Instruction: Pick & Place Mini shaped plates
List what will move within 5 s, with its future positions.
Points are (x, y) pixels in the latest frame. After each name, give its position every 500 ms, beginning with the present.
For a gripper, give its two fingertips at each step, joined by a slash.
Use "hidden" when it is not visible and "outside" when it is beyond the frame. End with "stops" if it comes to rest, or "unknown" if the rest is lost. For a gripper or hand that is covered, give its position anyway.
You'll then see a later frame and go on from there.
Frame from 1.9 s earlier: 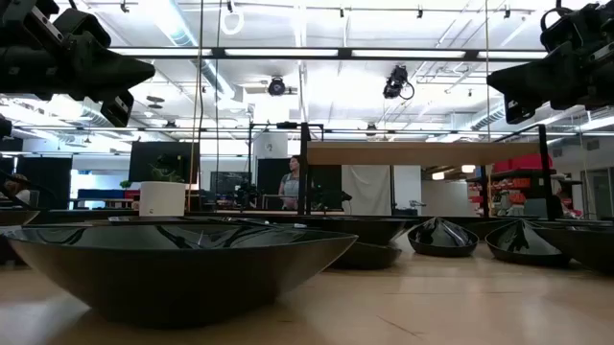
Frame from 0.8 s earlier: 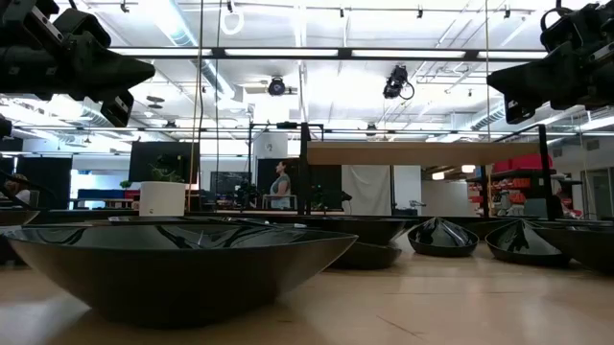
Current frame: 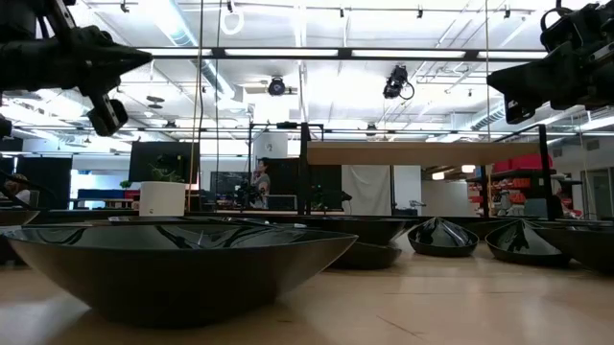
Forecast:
black square mini plate: (200, 220) (200, 220) (200, 220) (200, 220) (207, 208) (249, 139) (314, 65) (348, 73) (346, 69) stops
robot's left gripper: (150, 59)/(149, 57) (145, 135)/(145, 134) (175, 195)/(190, 185) (167, 227)/(182, 220) (177, 223)/(178, 222) (233, 129)/(234, 128) (305, 63)/(306, 63) (330, 78)/(330, 78) (330, 74)/(331, 73) (331, 69)/(332, 67) (332, 67)/(333, 66)
robot's right gripper: (493, 79)/(489, 82) (493, 79)/(489, 82) (493, 79)/(489, 82) (493, 79)/(489, 82) (493, 79)/(489, 82) (492, 68)/(489, 70) outside outside (364, 20)/(366, 31) (348, 56)/(352, 68) (354, 65)/(355, 66)

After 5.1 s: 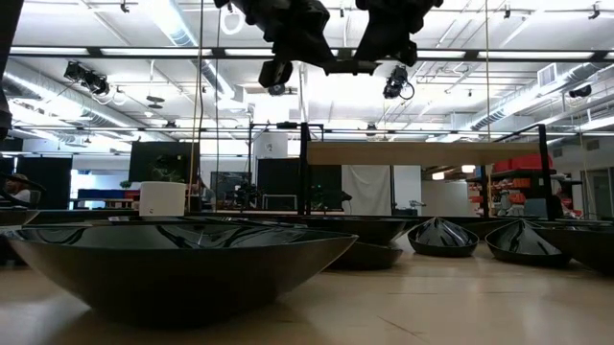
black square mini plate: (351, 67) (395, 98) (438, 90) (446, 136) (451, 141) hidden hidden hidden hidden hidden hidden
robot's left gripper: (335, 66)/(336, 64) (340, 63)/(347, 45) (309, 61)/(318, 45) (310, 52)/(320, 36) stops
robot's right gripper: (356, 66)/(356, 67) (403, 92)/(403, 92) (446, 87)/(446, 87) (454, 131)/(454, 131) (456, 139)/(457, 139) (456, 139)/(457, 139) (458, 142)/(459, 142) (457, 142)/(460, 143) (456, 134)/(459, 135) (447, 151)/(448, 151) (458, 157)/(458, 157)

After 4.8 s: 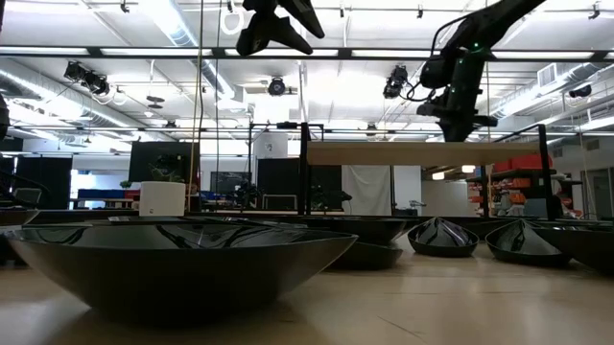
black curved mini plate: (491, 230) (491, 230) (491, 230) (491, 230) (491, 230) (491, 230) (453, 193) (403, 104) (378, 72) (373, 83) (370, 86)
robot's left gripper: (312, 52)/(321, 37) (312, 52)/(321, 37) (312, 53)/(321, 37) (264, 82)/(271, 71) (279, 78)/(286, 67) (291, 71)/(297, 60) (296, 68)/(303, 56) (335, 37)/(341, 19) (363, 57)/(370, 34) (365, 90)/(369, 80) (361, 90)/(362, 90)
robot's right gripper: (451, 157)/(451, 157) (462, 154)/(462, 154) (455, 120)/(456, 120) (434, 73)/(435, 74) (540, 178)/(561, 186) (504, 224)/(521, 233) (496, 221)/(497, 221) (415, 72)/(415, 72) (406, 93)/(406, 93) (404, 88)/(404, 88) (399, 83)/(399, 85)

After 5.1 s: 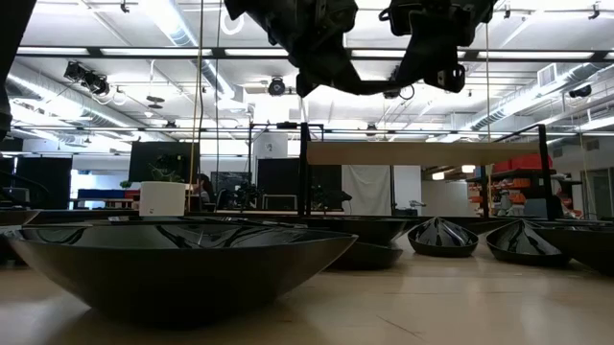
black curved mini plate: (369, 86) (369, 81) (351, 106) (345, 116) (387, 47) (396, 10) (399, 10) (411, 30) (406, 35) (406, 38) (406, 41)
robot's left gripper: (360, 92)/(361, 90) (361, 83)/(362, 82) (348, 111)/(349, 111) (335, 129)/(336, 128) (379, 48)/(380, 47) (384, 13)/(386, 12) (386, 11)/(388, 9) (390, 20)/(402, 11) (405, 33)/(416, 28) (397, 31)/(408, 27) (404, 31)/(405, 31)
robot's right gripper: (399, 81)/(399, 83) (437, 32)/(439, 45) (474, 23)/(474, 31) (475, 24)/(474, 30) (441, 21)/(444, 32) (409, 2)/(416, 22) (406, 10)/(407, 12) (416, 33)/(416, 33) (410, 37)/(410, 37) (411, 38)/(411, 39) (412, 42)/(412, 42)

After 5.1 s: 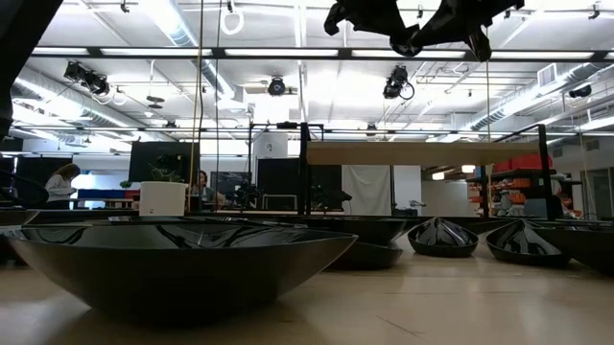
black curved mini plate: (406, 42) (390, 61) (374, 80) (363, 99) (358, 120) (354, 140) hidden hidden hidden hidden hidden
robot's left gripper: (404, 32)/(407, 31) (405, 33)/(406, 33) (387, 63)/(388, 63) (359, 114)/(360, 114) (361, 139)/(361, 139) (357, 141)/(359, 141) (347, 143)/(357, 140) (341, 116)/(351, 111) (287, 66)/(296, 62) (253, 103)/(262, 96) (195, 126)/(200, 119)
robot's right gripper: (412, 43)/(412, 43) (411, 40)/(412, 42) (445, 48)/(449, 58) (454, 46)/(458, 57) (451, 45)/(456, 56) (451, 45)/(456, 56) (451, 45)/(456, 56) (451, 45)/(456, 56) (433, 27)/(436, 42) (402, 45)/(405, 65) (376, 54)/(379, 68)

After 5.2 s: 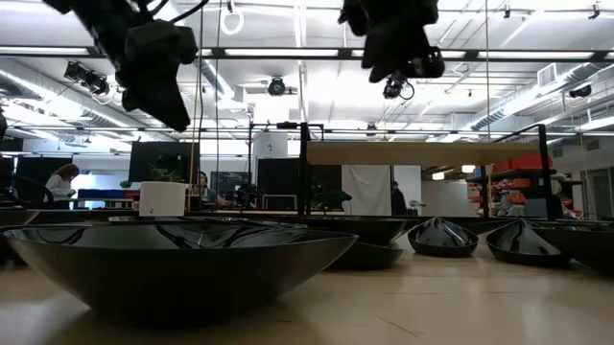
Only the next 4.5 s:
black oval mini plate: (568, 231) (568, 231) (568, 231) (568, 231) (568, 231) (526, 175) (437, 93) (402, 114) (405, 140) (405, 141)
robot's left gripper: (184, 131)/(188, 125) (175, 138)/(178, 131) (180, 133)/(182, 126) (182, 132)/(185, 124) (191, 125)/(195, 116) (197, 121)/(201, 113) (199, 119)/(202, 111) (205, 114)/(208, 105) stops
robot's right gripper: (369, 70)/(376, 82) (430, 89)/(440, 100) outside (611, 204)/outside (597, 235)/outside (579, 193)/(581, 194) (429, 65)/(429, 65) (423, 121)/(423, 121) (420, 144)/(421, 144) (418, 132)/(429, 137)

